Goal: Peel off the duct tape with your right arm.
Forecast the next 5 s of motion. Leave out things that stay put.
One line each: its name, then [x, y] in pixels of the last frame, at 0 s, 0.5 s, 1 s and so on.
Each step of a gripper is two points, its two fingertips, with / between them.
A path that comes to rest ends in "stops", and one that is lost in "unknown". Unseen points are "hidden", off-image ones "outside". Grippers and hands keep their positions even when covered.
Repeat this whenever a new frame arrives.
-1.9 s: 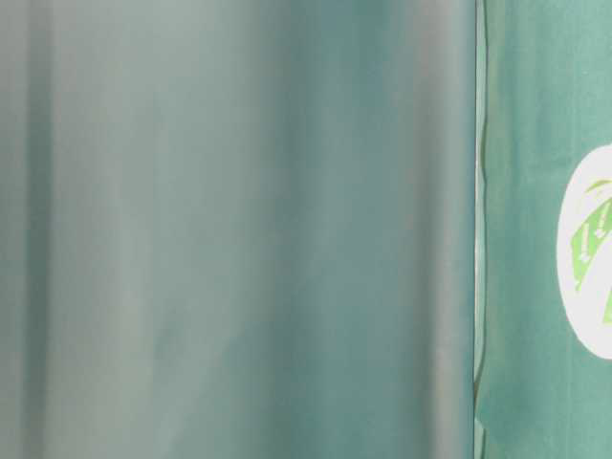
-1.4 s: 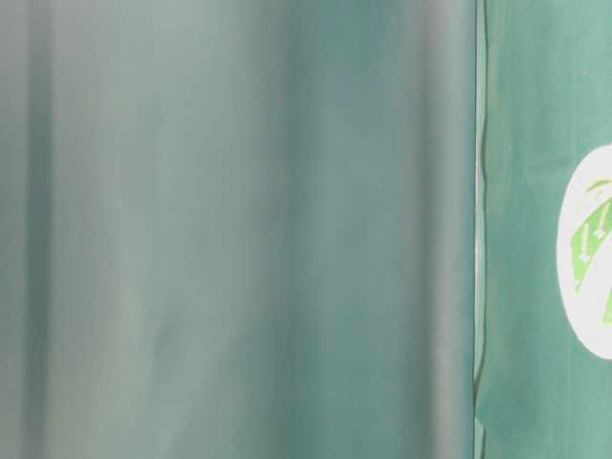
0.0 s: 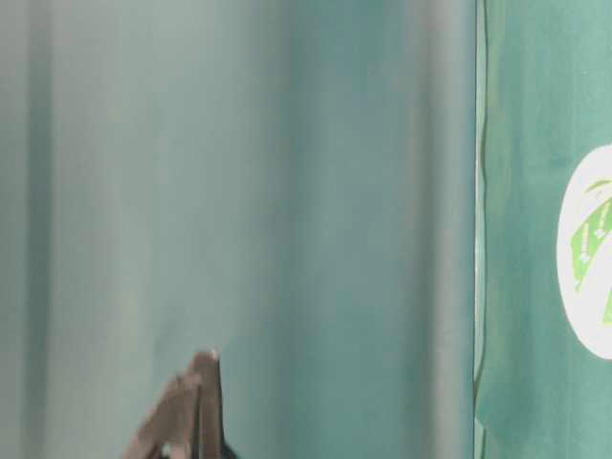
white duct tape roll: [608, 251] [608, 251] [608, 251] [608, 251] [608, 251] [608, 251] [608, 251] [607, 261] [590, 278] [454, 272] [383, 257]
left gripper: [204, 353]/[214, 351] [218, 284]/[232, 277] [311, 273]/[309, 257] [450, 299]/[421, 272] [574, 300]/[550, 272] [610, 298]/[607, 268] [610, 286]/[610, 262] [610, 277]/[610, 263] [599, 289]/[598, 282] [488, 291]/[478, 281] [422, 275]/[411, 266]

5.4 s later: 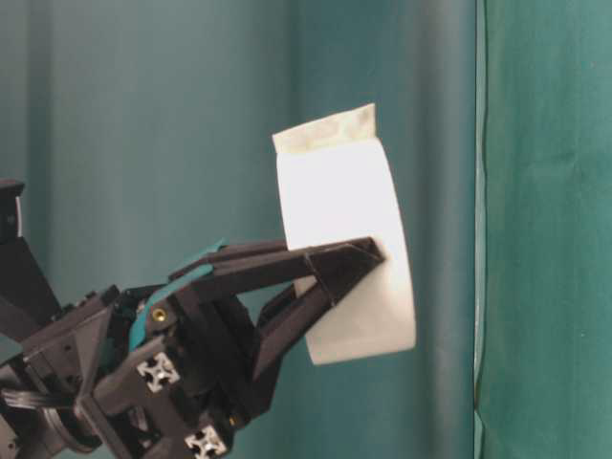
white duct tape roll: [346, 243] [342, 240] [344, 244] [347, 249] [349, 251] [348, 246] [347, 245] [347, 245] [350, 249] [359, 257] [374, 274]
left gripper: [384, 258]/[375, 251] [381, 254]/[371, 247] [382, 257]/[373, 249] [385, 260]/[375, 252] [388, 265]/[378, 256] [387, 263]/[377, 255] [386, 262]/[377, 254] [387, 263]/[377, 255] [394, 273]/[384, 264] [406, 289]/[394, 278] [427, 325]/[413, 311]
right gripper: outside [295, 41]/[284, 80] [316, 101]/[299, 126] [328, 138]/[307, 150] [321, 148]/[305, 146] [313, 147]/[306, 141] [310, 145]/[307, 140] [311, 145]/[308, 140] [312, 142]/[309, 138] [314, 134]/[311, 130] [314, 129]/[311, 125]

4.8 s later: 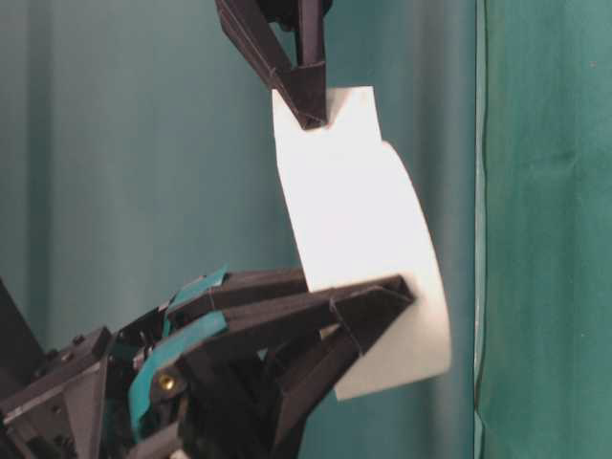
white duct tape roll: [365, 262] [391, 298] [416, 335] [443, 382] [344, 416] [238, 445] [194, 457] [182, 453] [149, 449] [95, 446] [63, 446]
left gripper: [414, 299]/[402, 288] [455, 379]/[435, 359] [495, 457]/[469, 430] [545, 457]/[511, 457] [431, 457]/[407, 457] [284, 457]/[275, 457] [209, 457]/[209, 457] [196, 457]/[196, 457] [164, 457]/[164, 457] [117, 457]/[117, 457] [85, 457]/[85, 457]
right gripper: [315, 128]/[312, 124] [314, 130]/[311, 126] [313, 132]/[310, 128] [316, 131]/[313, 127] [309, 132]/[306, 128] [305, 132]/[302, 128] [304, 132]/[301, 128] [306, 132]/[304, 128] [319, 132]/[316, 128] [322, 132]/[319, 128] [332, 134]/[329, 130]

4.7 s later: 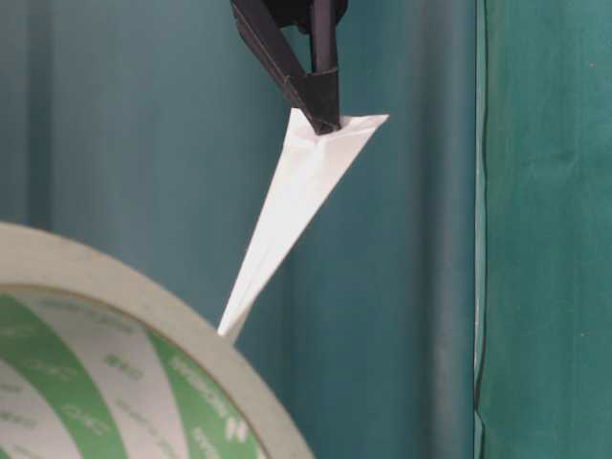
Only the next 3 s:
white duct tape roll: [75, 445] [52, 448] [31, 453] [28, 457] [25, 457] [99, 414] [191, 308]
left gripper: [96, 457]/[96, 457] [75, 457]/[75, 457] [56, 457]/[56, 457] outside outside [249, 457]/[234, 457] [316, 397]/[295, 382]
right gripper: [328, 133]/[325, 129] [336, 134]/[333, 130] [337, 136]/[333, 132] [358, 130]/[349, 135] [370, 124]/[359, 134] [357, 116]/[347, 127] [345, 112]/[337, 124]

